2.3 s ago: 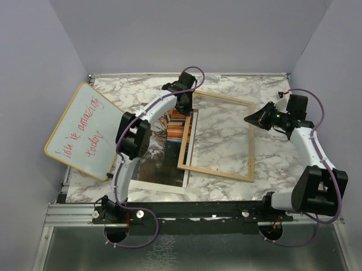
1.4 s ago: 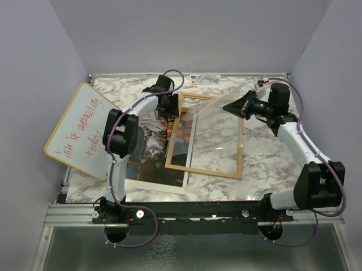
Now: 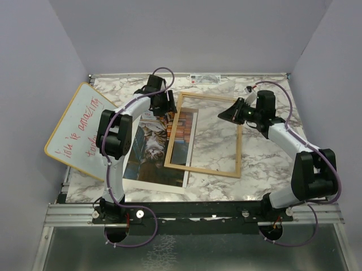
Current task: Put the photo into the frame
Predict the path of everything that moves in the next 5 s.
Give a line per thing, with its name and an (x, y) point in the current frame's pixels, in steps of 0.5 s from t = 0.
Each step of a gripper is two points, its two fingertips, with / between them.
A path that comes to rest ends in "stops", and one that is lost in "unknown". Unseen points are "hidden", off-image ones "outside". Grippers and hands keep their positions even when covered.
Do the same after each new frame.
clear plastic sheet: (206, 128) (206, 132) (203, 131) (203, 128) (202, 125) (200, 124) (199, 124) (199, 124) (198, 126) (198, 129) (199, 131)
robot's right gripper: (219, 116)/(219, 116) (216, 120)/(221, 124) (218, 123)/(218, 123) (218, 115)/(218, 115) (214, 111)/(214, 111) (210, 108)/(210, 108) (208, 107)/(208, 107) (207, 108)/(207, 108) (209, 113)/(209, 113) (212, 119)/(212, 119) (214, 124)/(214, 124)

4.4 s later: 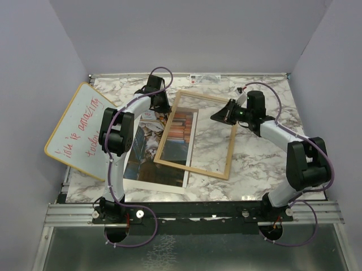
robot's right gripper: (211, 118)/(211, 118) (213, 123)/(213, 123) (214, 126)/(214, 126) (214, 130)/(214, 130) (215, 132)/(215, 132) (212, 127)/(212, 127) (211, 126)/(211, 126) (211, 128)/(211, 128) (212, 131)/(212, 131) (215, 137)/(215, 137) (215, 138)/(215, 138)

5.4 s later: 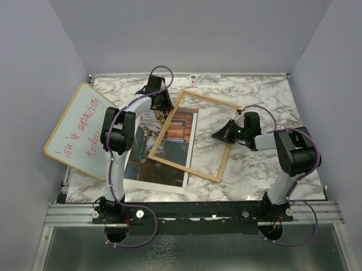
wooden picture frame: (198, 133) (197, 133) (197, 133) (197, 133) (197, 134) (197, 134) (199, 135) (202, 137) stops
robot's left gripper: (170, 109)/(172, 109) (170, 109)/(172, 109) (170, 109)/(172, 108) (170, 109)/(173, 108) (169, 110)/(173, 108) (167, 112)/(172, 111) (168, 115)/(170, 114) (171, 120)/(173, 119) stops
robot's right gripper: (213, 136)/(213, 136) (212, 135)/(212, 135) (212, 133)/(212, 133) (212, 134)/(212, 134) (209, 132)/(211, 136) (211, 133)/(212, 135) (210, 125)/(210, 125) (212, 119)/(212, 119) (211, 117)/(211, 117) stops

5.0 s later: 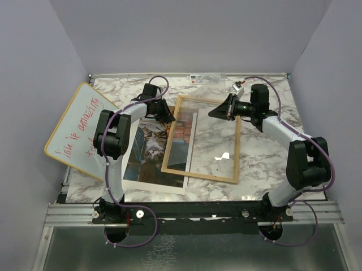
wooden picture frame: (204, 138) (204, 138) (204, 138) (204, 138) (204, 138) (206, 138) (207, 139) (213, 141) (216, 142) stops
clear plastic sheet: (201, 128) (201, 128) (200, 128) (201, 128) (202, 128) (203, 127) (204, 127) (207, 129) stops
robot's left gripper: (172, 121)/(174, 120) (172, 121)/(174, 120) (172, 121)/(174, 120) (172, 121)/(174, 120) (172, 121)/(174, 120) (172, 121)/(174, 120) (172, 121)/(174, 120) (178, 125)/(179, 125) (181, 127)/(183, 126) stops
robot's right gripper: (210, 114)/(210, 114) (208, 116)/(208, 116) (208, 119)/(208, 119) (208, 122)/(208, 122) (209, 116)/(209, 116) (210, 115)/(210, 115) (213, 109)/(213, 109) stops

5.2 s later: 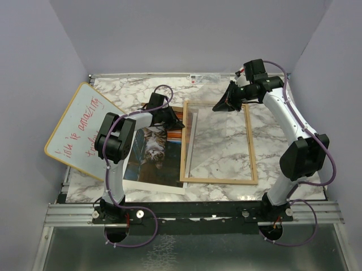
clear plastic sheet: (209, 129) (209, 129) (209, 129) (209, 129) (209, 129) (209, 129) (211, 130) (212, 132) (214, 133) stops
robot's right gripper: (213, 110)/(213, 110) (213, 111)/(213, 111) (213, 111)/(213, 111) (214, 110)/(214, 110) (214, 110)/(214, 110) (213, 110)/(213, 110) (212, 112)/(212, 112) (216, 117)/(216, 117) (219, 118)/(219, 118) (222, 117)/(222, 117) (226, 117)/(226, 117)

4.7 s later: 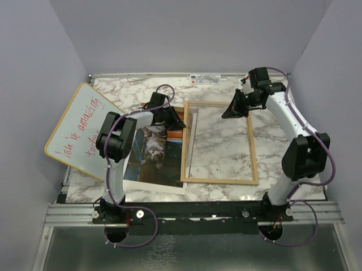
clear plastic sheet: (215, 134) (215, 135) (215, 137) (215, 138) (216, 139) (216, 140) (217, 142) stops
robot's right gripper: (223, 117)/(223, 117) (225, 118)/(225, 118) (221, 123)/(221, 123) (224, 123)/(224, 123) (224, 126)/(224, 126) (224, 129)/(224, 129) (220, 126)/(230, 134) (225, 133)/(240, 141) (232, 137)/(248, 145) (238, 139)/(255, 145) (244, 146)/(253, 149)

